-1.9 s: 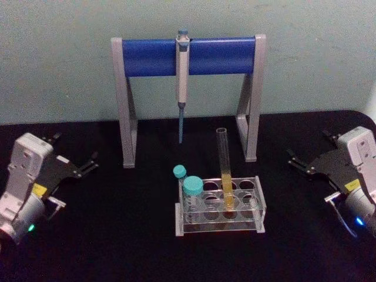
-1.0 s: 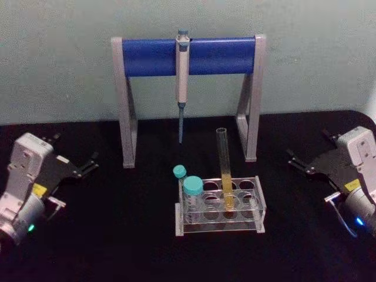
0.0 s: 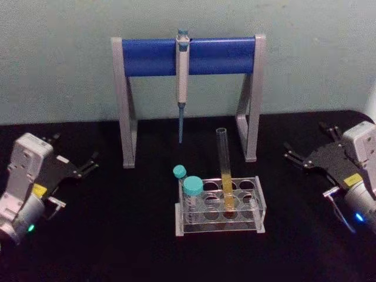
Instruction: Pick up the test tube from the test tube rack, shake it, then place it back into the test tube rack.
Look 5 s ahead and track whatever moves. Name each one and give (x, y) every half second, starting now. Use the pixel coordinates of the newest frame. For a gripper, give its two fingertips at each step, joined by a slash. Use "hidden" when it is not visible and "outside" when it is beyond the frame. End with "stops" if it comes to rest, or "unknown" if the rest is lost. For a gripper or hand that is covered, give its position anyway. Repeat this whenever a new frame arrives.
glass test tube with yellow liquid: (225, 170) (225, 170) (225, 170) (225, 170) (225, 170) (225, 170) (225, 170) (225, 170) (225, 170) (226, 168) (229, 160)
robot's right gripper: (287, 143)/(321, 124) (258, 134)/(290, 111) (223, 149)/(250, 124) (213, 157)/(238, 134) (213, 157)/(238, 136) (212, 158)/(237, 137) (210, 160)/(234, 138) (210, 159)/(234, 137) (212, 157)/(231, 140) (218, 152)/(226, 144) (220, 151)/(226, 146)

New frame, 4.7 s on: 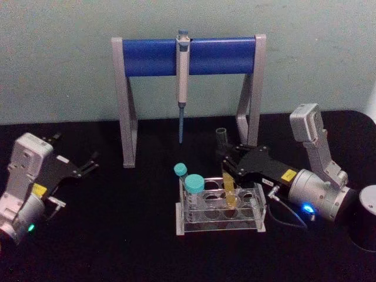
glass test tube with yellow liquid: (226, 167) (231, 155) (237, 144) (241, 134) (242, 134) (243, 134) (252, 126) (254, 124) (248, 136) (271, 137) (246, 131)
robot's right gripper: (220, 151)/(226, 146) (220, 151)/(226, 146) (225, 139)/(231, 133) (244, 112)/(251, 106) (248, 98)/(255, 93) (230, 108)/(236, 102) (262, 117)/(268, 109) (244, 100)/(251, 93) (246, 123)/(251, 117) (271, 113)/(277, 107) (241, 105)/(247, 99)

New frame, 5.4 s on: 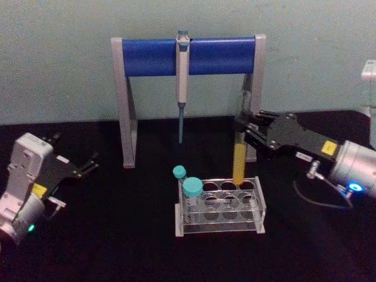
glass test tube with yellow liquid: (241, 137) (262, 129) (255, 122) (246, 130) (241, 136) (238, 142) (234, 149) (230, 157) (227, 165) (226, 169) (226, 171)
robot's right gripper: (239, 119)/(244, 112) (263, 111)/(269, 104) (246, 104)/(252, 98) (240, 115)/(245, 109) (239, 119)/(244, 112) (237, 125)/(242, 119) (231, 132)/(237, 126) (227, 141)/(231, 135) (222, 149)/(227, 143) (221, 153)/(226, 147) (221, 155)/(225, 149)

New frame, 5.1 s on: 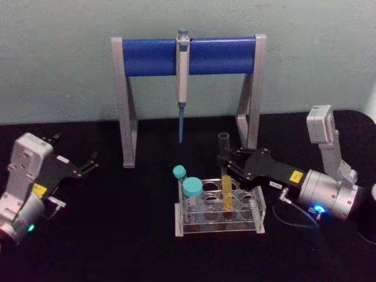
robot's right gripper: (221, 156)/(225, 150) (221, 156)/(226, 150) (221, 156)/(226, 150) (215, 162)/(229, 143) (213, 165)/(232, 141) (221, 150)/(243, 124) (262, 116)/(296, 98) (267, 149)/(299, 136) (265, 156)/(295, 145) stops

